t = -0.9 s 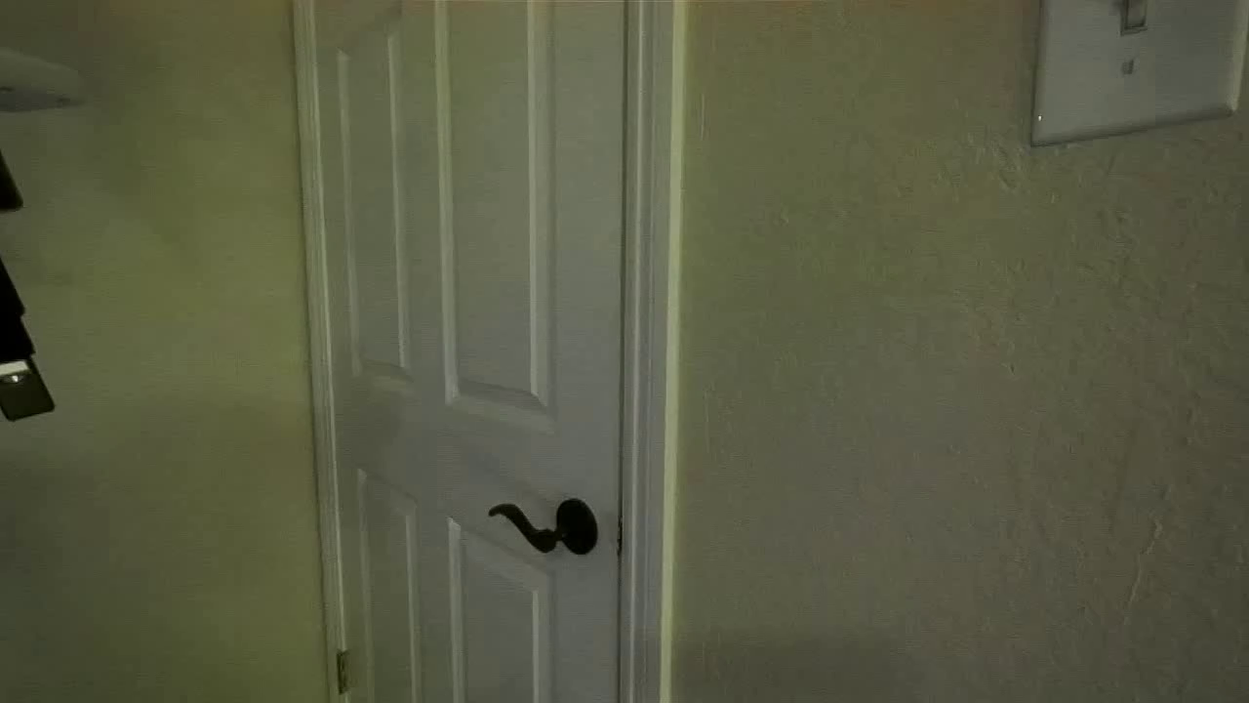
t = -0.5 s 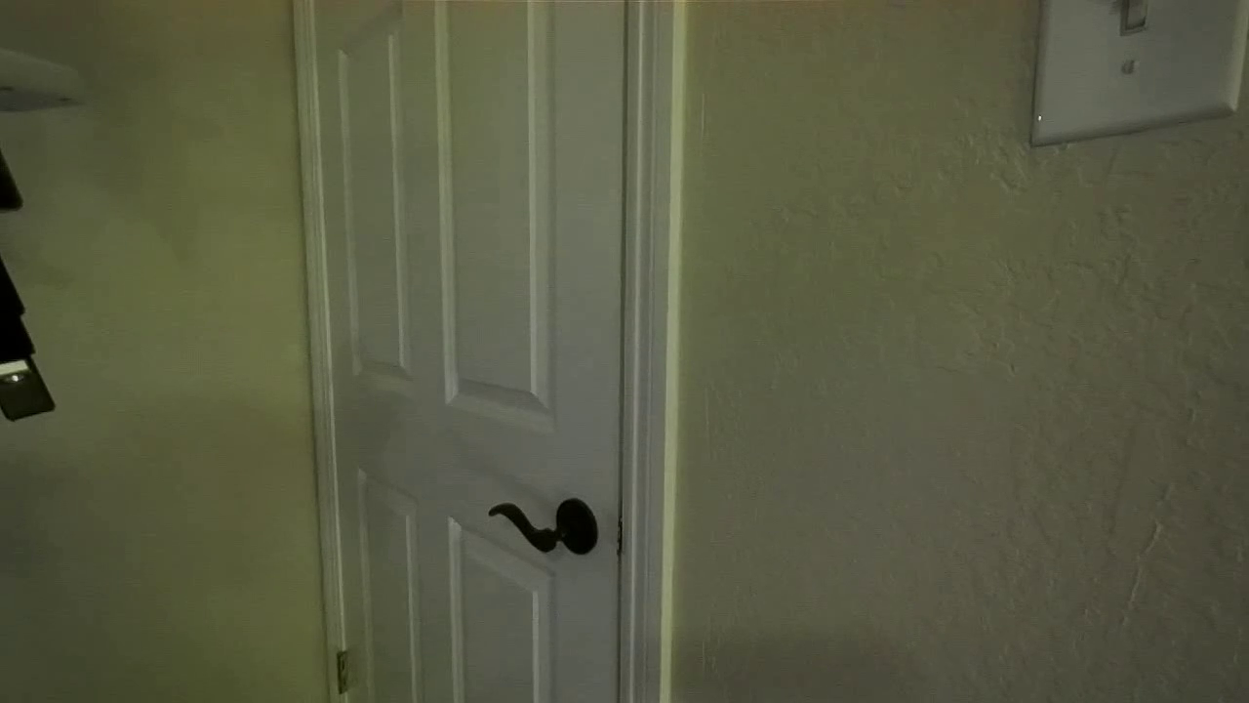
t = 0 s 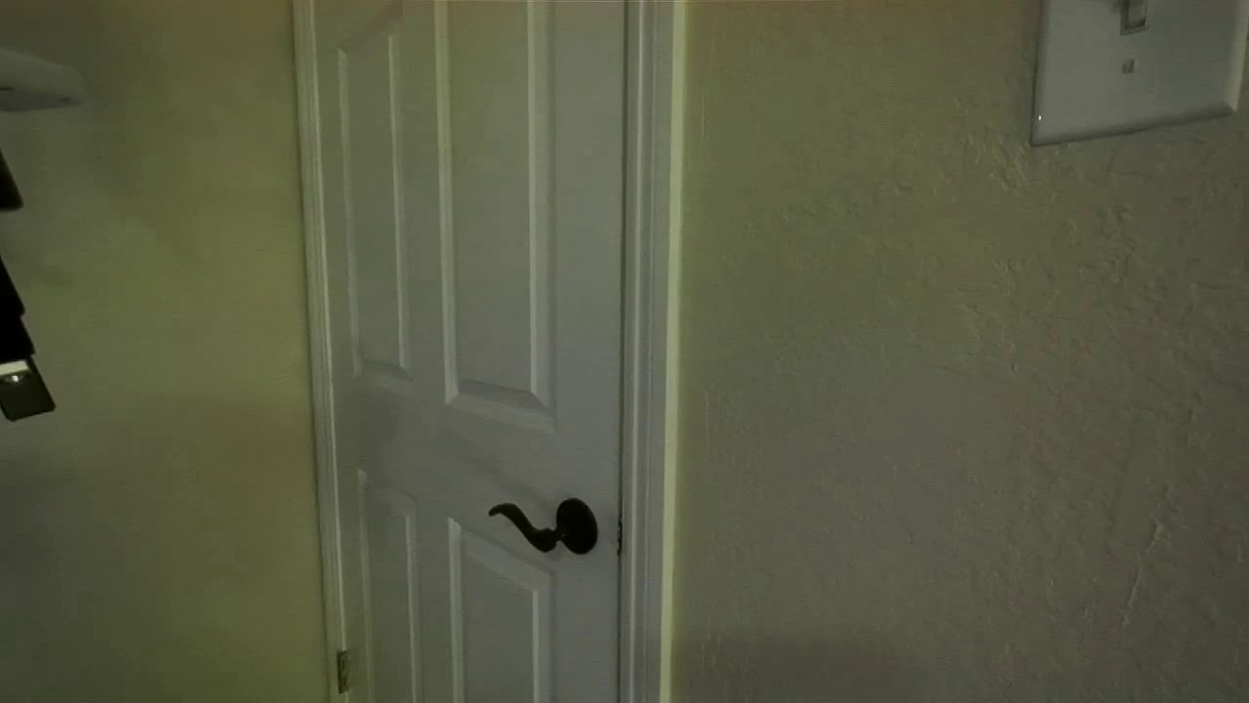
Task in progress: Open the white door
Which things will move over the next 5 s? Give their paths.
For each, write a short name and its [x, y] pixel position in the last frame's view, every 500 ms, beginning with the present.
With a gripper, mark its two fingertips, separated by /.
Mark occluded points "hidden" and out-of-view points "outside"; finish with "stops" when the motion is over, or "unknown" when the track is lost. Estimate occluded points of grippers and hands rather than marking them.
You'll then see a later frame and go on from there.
gripper: [39, 409]/[37, 405] [57, 484]/[63, 462] [157, 565]/[204, 513] [250, 548]/[303, 495] [278, 557]/[332, 501] [370, 558]/[426, 504] [429, 546]/[483, 492] [466, 540]/[506, 495] [506, 527]/[522, 508] [508, 535]/[520, 521] [516, 583]/[527, 569]

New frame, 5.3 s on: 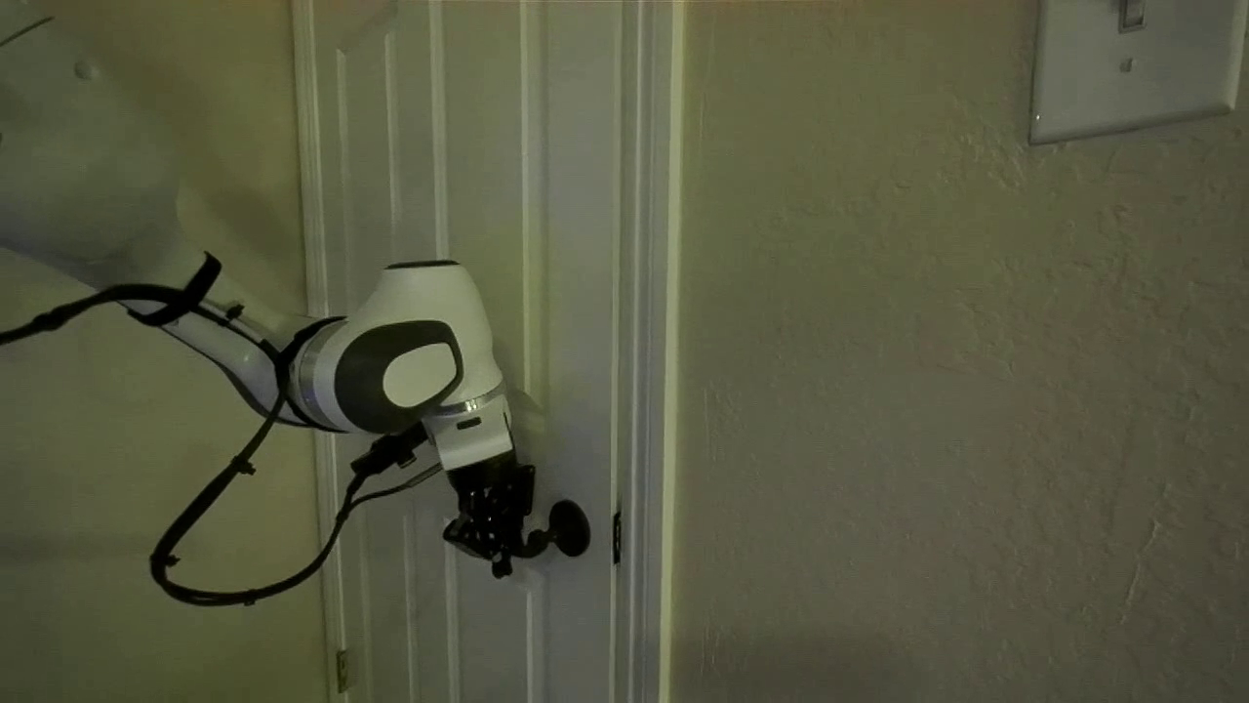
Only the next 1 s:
white door with black lever handle: [472, 348] [460, 348] [429, 348]
gripper: [507, 574]/[518, 560] [468, 586]/[482, 571] [399, 601]/[418, 585]

